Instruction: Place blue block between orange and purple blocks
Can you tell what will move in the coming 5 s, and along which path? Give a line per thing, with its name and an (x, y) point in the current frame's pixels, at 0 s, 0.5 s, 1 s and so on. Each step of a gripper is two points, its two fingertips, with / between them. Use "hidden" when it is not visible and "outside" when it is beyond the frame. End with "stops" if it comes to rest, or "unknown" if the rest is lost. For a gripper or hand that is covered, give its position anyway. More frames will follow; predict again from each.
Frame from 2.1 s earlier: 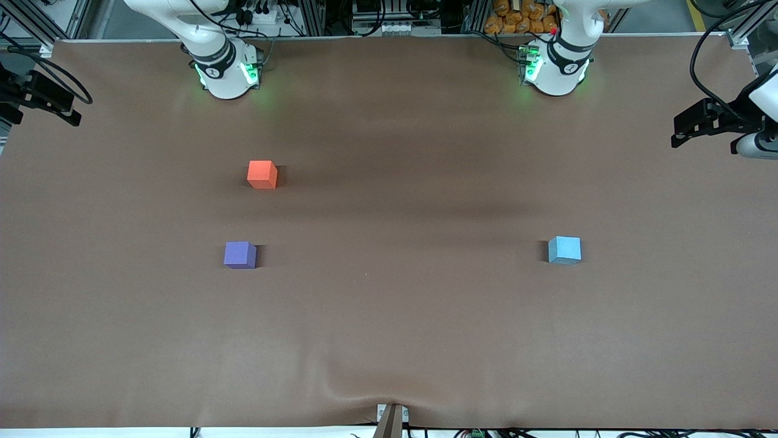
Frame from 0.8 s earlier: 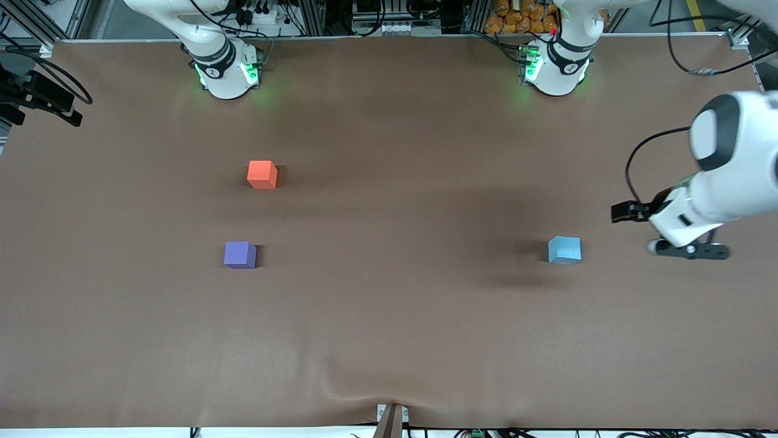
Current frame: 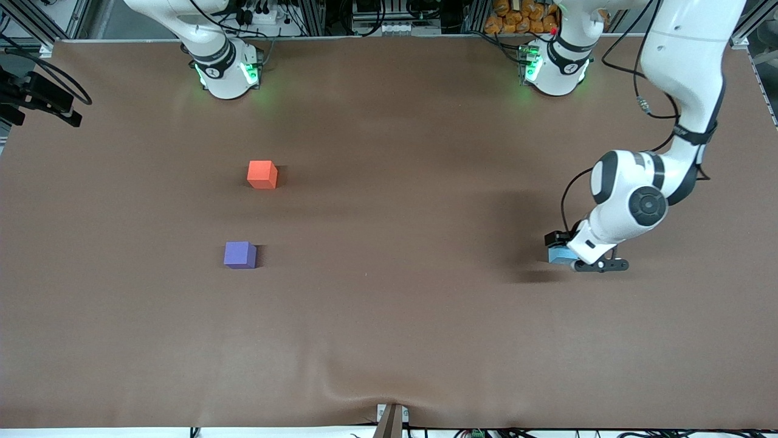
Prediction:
light blue block: (564, 249) (564, 249) (565, 252) hidden hidden hidden hidden (370, 215) stops
robot's left gripper: (551, 245)/(583, 244) (550, 251)/(575, 250) (553, 254)/(575, 252) (442, 230)/(464, 227) (362, 215)/(382, 213) (351, 213)/(380, 211) (386, 219)/(424, 213) (517, 237)/(560, 228) (608, 226)/(652, 221) (646, 189)/(694, 190) (675, 178)/(727, 184)
robot's right gripper: (25, 121)/(78, 122) (25, 120)/(78, 122) (26, 120)/(79, 122) (26, 121)/(79, 122) (28, 126)/(80, 128) (50, 140)/(98, 142) (104, 171)/(147, 169) (215, 195)/(255, 193) (320, 208)/(355, 211) (347, 216)/(380, 217) (353, 213)/(384, 213)

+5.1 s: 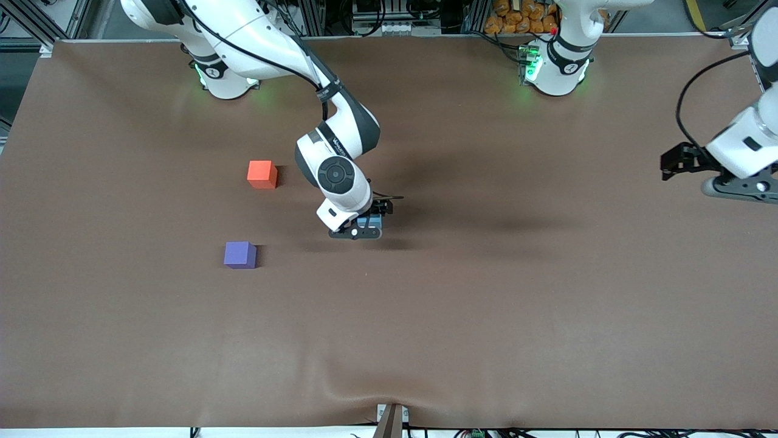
light blue block: (370, 215) (360, 215) (336, 214) (288, 214) (249, 214) stops
robot's left gripper: (666, 177)/(718, 183) (633, 160)/(684, 168) (627, 145)/(676, 152) (627, 144)/(677, 150) (636, 142)/(686, 146) (646, 141)/(697, 145) (656, 143)/(707, 145) (669, 143)/(720, 144) (660, 150)/(713, 153) (660, 156)/(714, 159) (651, 172)/(703, 174)
robot's right gripper: (351, 213)/(382, 213) (360, 216)/(379, 215) (319, 210)/(340, 211) (240, 212)/(259, 209) (235, 214)/(252, 211) (239, 213)/(256, 212) (241, 213)/(257, 212) (233, 211)/(262, 209) (191, 213)/(225, 208) (92, 198)/(135, 189) (43, 147)/(94, 140)

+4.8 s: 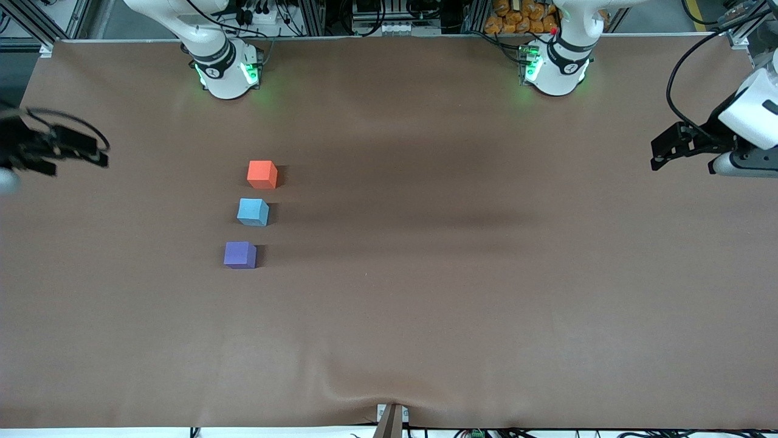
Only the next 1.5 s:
robot's left gripper: (655, 167)/(708, 169) (641, 172)/(693, 177) (636, 171)/(689, 175) (647, 172)/(699, 174)
robot's right gripper: (58, 170)/(106, 162) (55, 129)/(104, 128) (57, 122)/(105, 122) (53, 123)/(103, 123)

